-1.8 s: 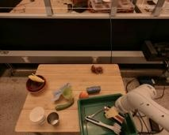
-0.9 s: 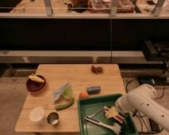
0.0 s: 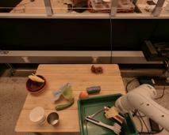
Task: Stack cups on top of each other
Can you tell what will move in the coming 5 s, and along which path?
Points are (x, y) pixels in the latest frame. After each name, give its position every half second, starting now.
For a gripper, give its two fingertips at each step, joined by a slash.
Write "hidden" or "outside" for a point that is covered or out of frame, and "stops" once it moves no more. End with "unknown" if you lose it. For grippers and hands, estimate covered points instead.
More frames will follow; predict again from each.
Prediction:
green plastic cup: (68, 94) (68, 94) (68, 94) (68, 94) (68, 94) (68, 94) (68, 94) (68, 94) (68, 95) (69, 98) (69, 101)
robot's right gripper: (121, 103)/(108, 116) (120, 103)/(108, 116) (110, 93)/(98, 107) (88, 84)/(77, 99) (71, 79)/(60, 93) (69, 77)/(57, 90) (75, 77)/(64, 90) (75, 82)/(68, 90) (75, 85)/(69, 94) (71, 94)/(70, 96) (71, 93)/(71, 94)

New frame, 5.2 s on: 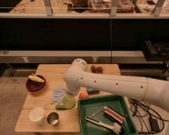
green plastic cup: (69, 102) (62, 118) (58, 118) (54, 118) (50, 118) (51, 118) (52, 118) (53, 118) (54, 116) stops
robot's right gripper: (71, 96)/(71, 97) (66, 110)/(65, 111) (58, 112)/(58, 113) (57, 106)/(54, 116) (57, 101)/(48, 124) (57, 99)/(48, 121) (59, 99)/(50, 120) (60, 99)/(51, 119) (60, 102)/(54, 113) (61, 104)/(56, 114) (61, 108)/(56, 118)

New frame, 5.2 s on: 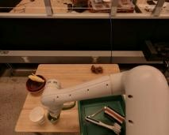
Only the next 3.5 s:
green plastic cup: (53, 118) (54, 120) (52, 113) (49, 107) (41, 109) (32, 111) stops
metal cup: (54, 118) (54, 120) (52, 114) (49, 107) (41, 110) (33, 112) stops
robot's right gripper: (59, 111)/(56, 118) (56, 116)/(55, 117) (58, 111)/(57, 112) (53, 102)/(52, 103) (44, 102)/(43, 103) (36, 107)/(35, 108) (38, 103)/(33, 113) (40, 98)/(30, 120)

